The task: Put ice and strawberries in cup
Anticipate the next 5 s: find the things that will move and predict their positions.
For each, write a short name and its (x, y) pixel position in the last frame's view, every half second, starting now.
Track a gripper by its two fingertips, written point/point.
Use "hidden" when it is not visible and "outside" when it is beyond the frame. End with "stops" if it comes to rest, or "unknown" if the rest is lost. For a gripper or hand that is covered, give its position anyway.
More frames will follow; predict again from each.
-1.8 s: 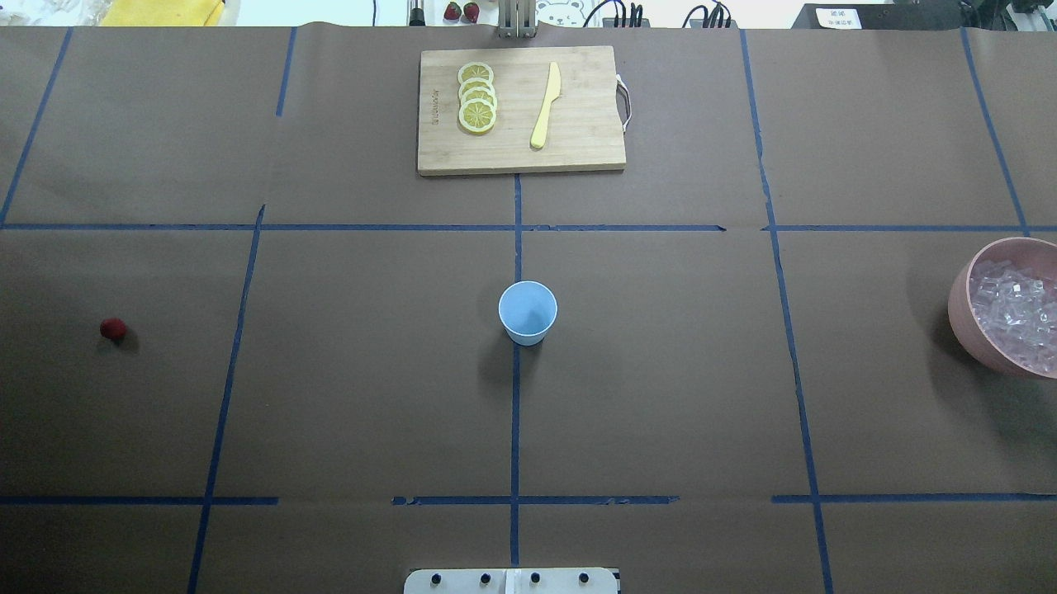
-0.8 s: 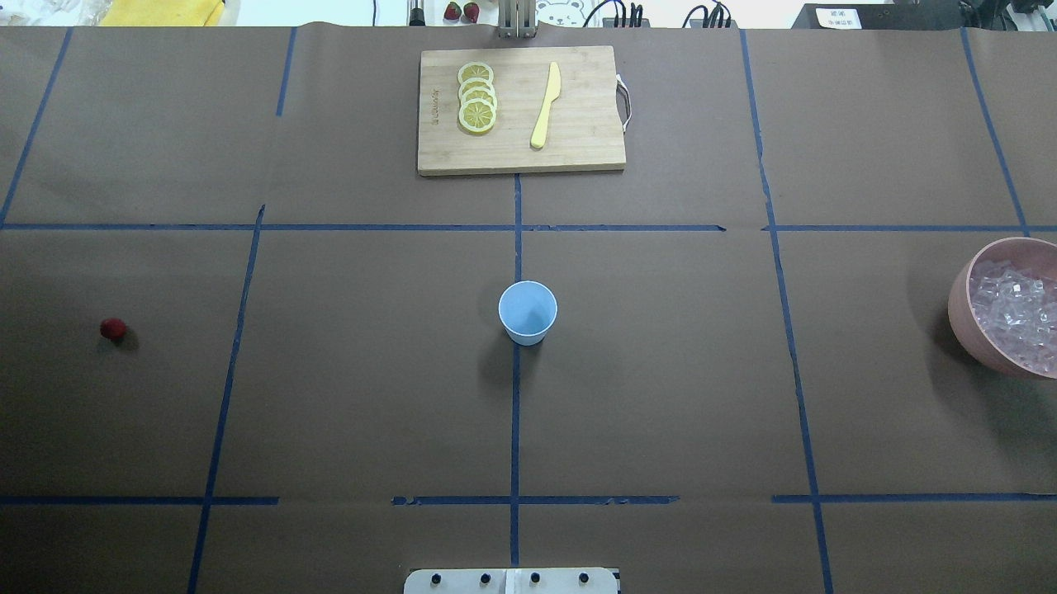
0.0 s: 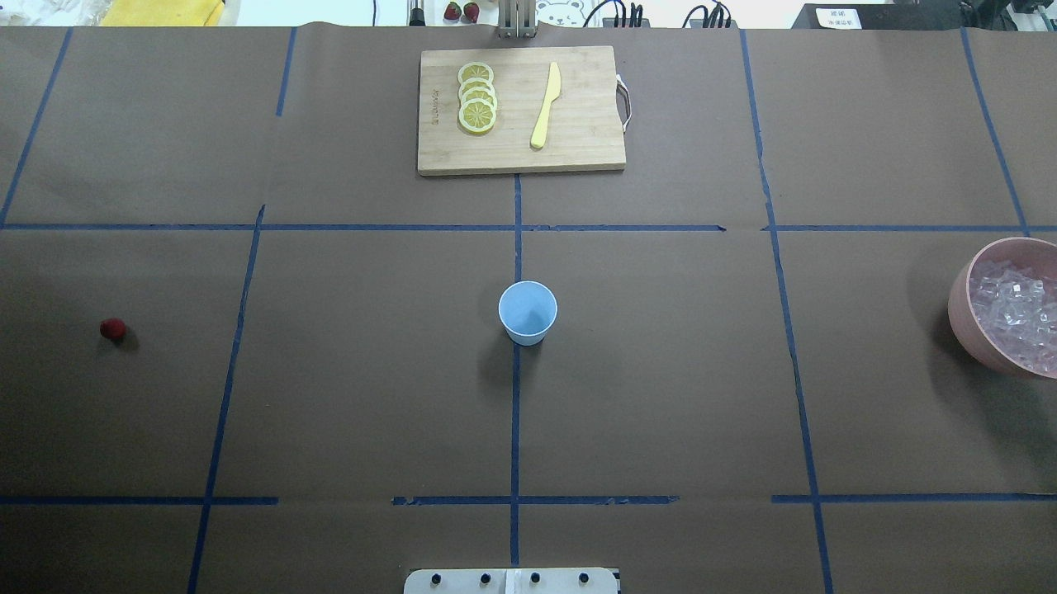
robot's right gripper: outside outside outside outside (1047, 323)/outside (1045, 325)/outside (1041, 323)/outside (1042, 322)/outside (1048, 319)/outside (1049, 311)/outside outside

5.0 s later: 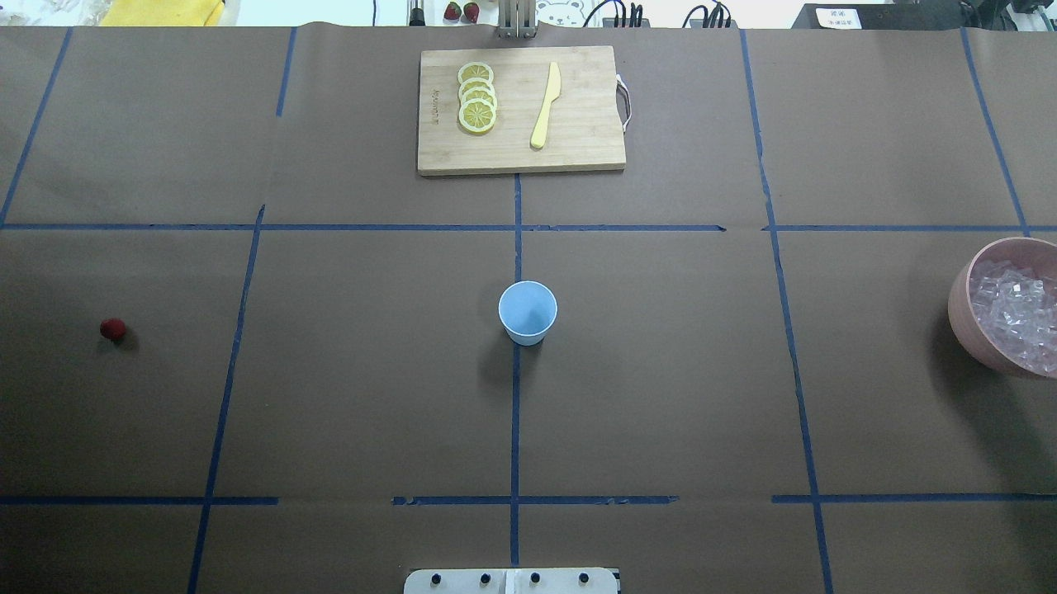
clear ice cube: hidden hidden (856, 292) (740, 306) (620, 307) (547, 306) (534, 310) (530, 313) stops
robot's right gripper: outside (1052, 292)/outside (909, 290)/(924, 289) (689, 307)/(704, 311) (561, 305)/(577, 310) (529, 301)/(544, 307) (522, 301)/(550, 311) (518, 300)/(554, 312) (519, 300)/(555, 313) (538, 296)/(576, 309) (704, 301)/(750, 311)

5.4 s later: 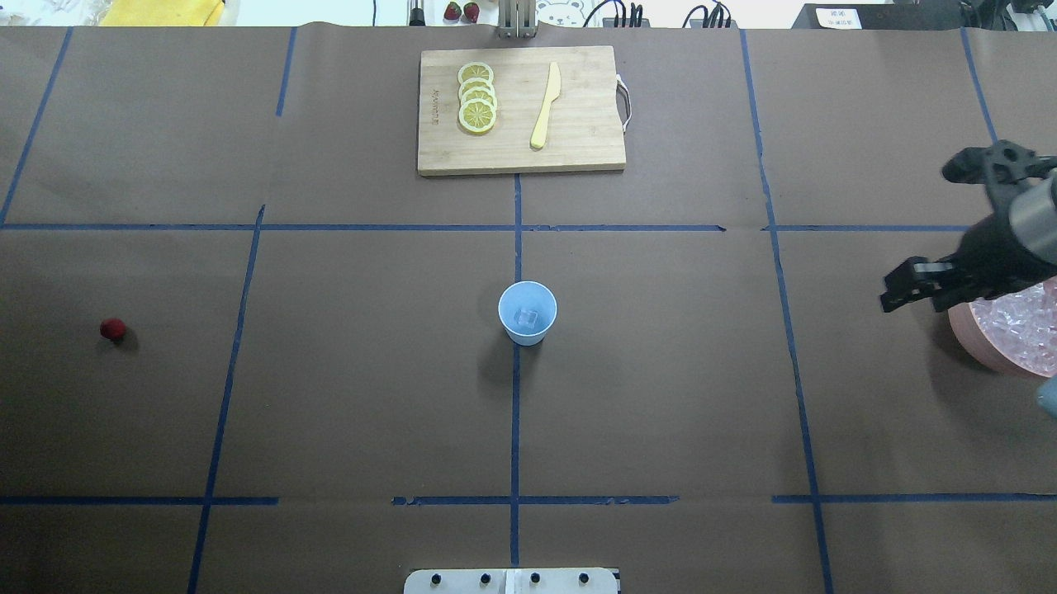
clear ice cube: (1017, 323) (1017, 323) (1017, 323) (1017, 323) (1017, 323) (1017, 323) (991, 319) (930, 309) (744, 308) (590, 299) (543, 299)
robot's right gripper: (901, 304)/(948, 303) (1004, 309)/outside (1013, 315)/outside (1005, 310)/outside (995, 316)/(1051, 314) (1000, 319)/(1031, 318) (1011, 320)/(1027, 319) (960, 303)/(976, 303) (734, 307)/(750, 312) (580, 296)/(595, 303) (526, 295)/(541, 301)

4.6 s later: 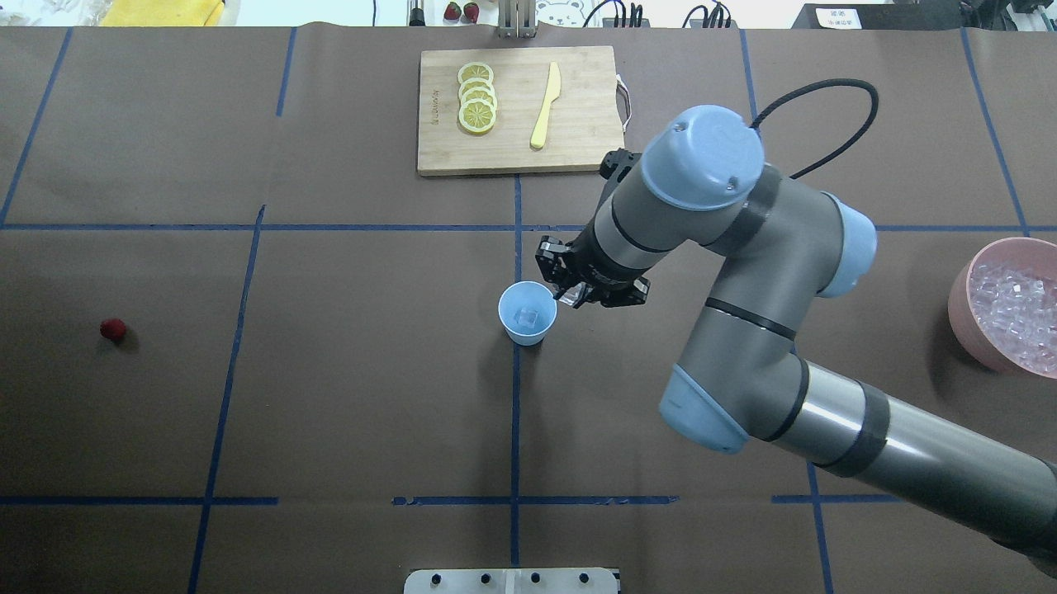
clear ice cube: (570, 297) (537, 300) (533, 307) (532, 315) stops
robot's right gripper: (565, 294)/(580, 300) (524, 296)/(539, 303) (517, 296)/(544, 308) (512, 293)/(549, 309) (578, 277)/(628, 299) (782, 285)/(846, 299) (963, 286)/(1030, 280) (1022, 282)/outside (1011, 276)/outside (998, 276)/(1055, 283) (1002, 284)/(1055, 290)

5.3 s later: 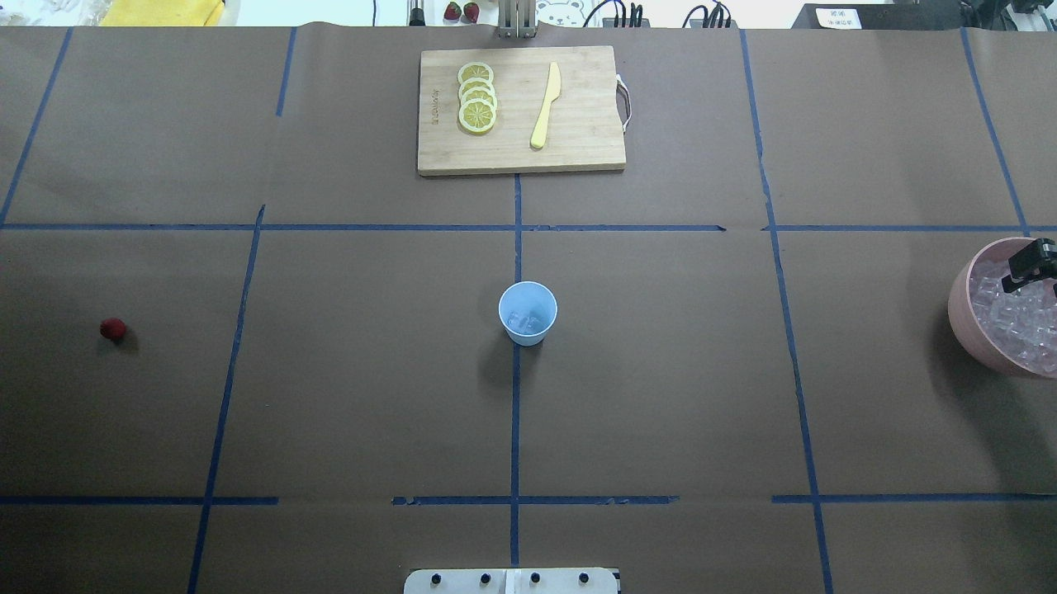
clear ice cube: (1029, 295) (1029, 295) (1037, 294) (1028, 280) (890, 268) (622, 293) (548, 299) (533, 303) (532, 307) (526, 309) (524, 310)
robot's right gripper: (1004, 287)/(1053, 292) (1012, 291)/(1038, 294) (1020, 291)/(1037, 293) (1023, 273)/(1041, 276) (829, 262)/(847, 270) (610, 289)/(626, 299) (530, 292)/(545, 302) (526, 301)/(542, 310) (518, 296)/(549, 314) (520, 289)/(554, 310) (628, 275)/(676, 304)

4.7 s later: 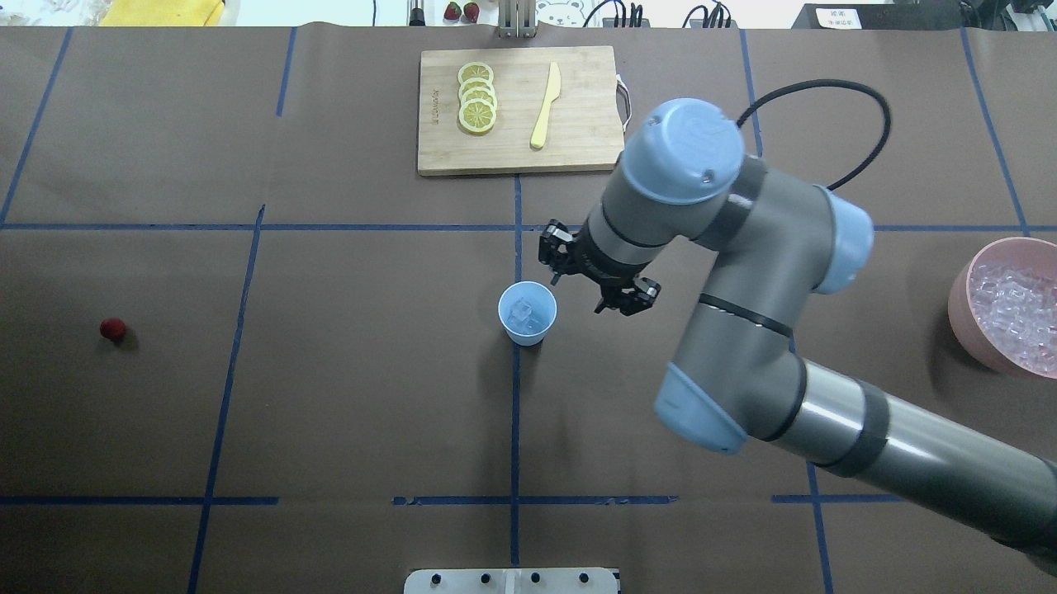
red strawberry: (112, 330) (112, 330) (112, 330) (112, 330) (112, 330) (112, 330) (112, 330) (115, 329) (145, 321) (282, 309) (435, 310)
robot's left gripper: outside outside (4, 302)/(65, 316) (76, 288)/(135, 297) (92, 293)/(149, 300) (81, 309)/(138, 315) (90, 321)/(142, 328) (107, 325)/(135, 329) (135, 318)/(154, 320) (259, 294)/(278, 290) (444, 315)/(466, 309)
robot's right gripper: (553, 281)/(590, 304) (699, 277)/(763, 308) (855, 277)/(926, 293) (956, 284)/(1029, 291) (968, 287)/(1042, 293) (968, 287)/(1041, 294) (969, 288)/(1042, 295) (971, 289)/(1044, 296) (971, 288)/(1044, 295) (988, 284)/outside (1008, 286)/outside

